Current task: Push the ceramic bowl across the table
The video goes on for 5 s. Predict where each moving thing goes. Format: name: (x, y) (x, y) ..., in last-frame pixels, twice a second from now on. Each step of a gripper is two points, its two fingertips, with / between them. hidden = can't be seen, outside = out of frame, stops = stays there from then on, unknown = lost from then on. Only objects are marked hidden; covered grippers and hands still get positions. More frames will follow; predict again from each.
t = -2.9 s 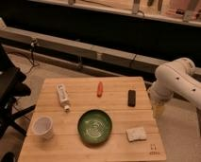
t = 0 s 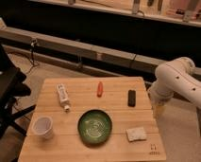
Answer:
robot's right gripper: (156, 117)/(150, 94) (156, 117)/(150, 94) (156, 117)/(150, 94) (156, 117)/(150, 94) (156, 117)/(150, 95) (157, 117)/(150, 95) (152, 118)/(145, 96) (136, 120)/(129, 98) (139, 119)/(132, 100) (134, 118)/(128, 101) (135, 113)/(133, 108)

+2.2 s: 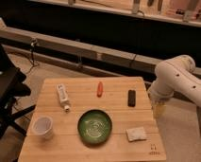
robot's right gripper: (157, 117)/(150, 95) (156, 117)/(150, 95) (145, 119)/(137, 97) (136, 119)/(129, 98) (138, 119)/(131, 100) (136, 116)/(131, 104) (132, 113)/(131, 109) (134, 115)/(132, 112) (132, 117)/(131, 114) (131, 119)/(130, 116) (131, 121)/(129, 117)

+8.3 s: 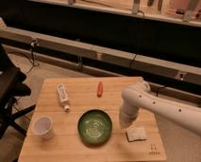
robot's right gripper: (124, 128)/(122, 125) (122, 129)/(121, 126) (120, 129)/(119, 126) (118, 129)/(116, 126) (114, 129)/(112, 126) (111, 129)/(109, 126) (109, 128)/(108, 125) (106, 122)/(104, 118) (111, 123)/(109, 120) (116, 126)/(114, 123) (120, 130)/(118, 127)

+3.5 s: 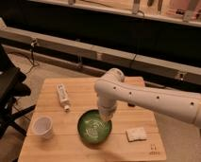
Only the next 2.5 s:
green ceramic bowl: (95, 127) (95, 127) (95, 127) (95, 127) (95, 127) (90, 126)
robot's right gripper: (106, 122)/(104, 118) (111, 123)/(109, 120) (116, 126)/(114, 123) (120, 130)/(118, 127) (119, 133)/(118, 130) (113, 132)/(111, 130)

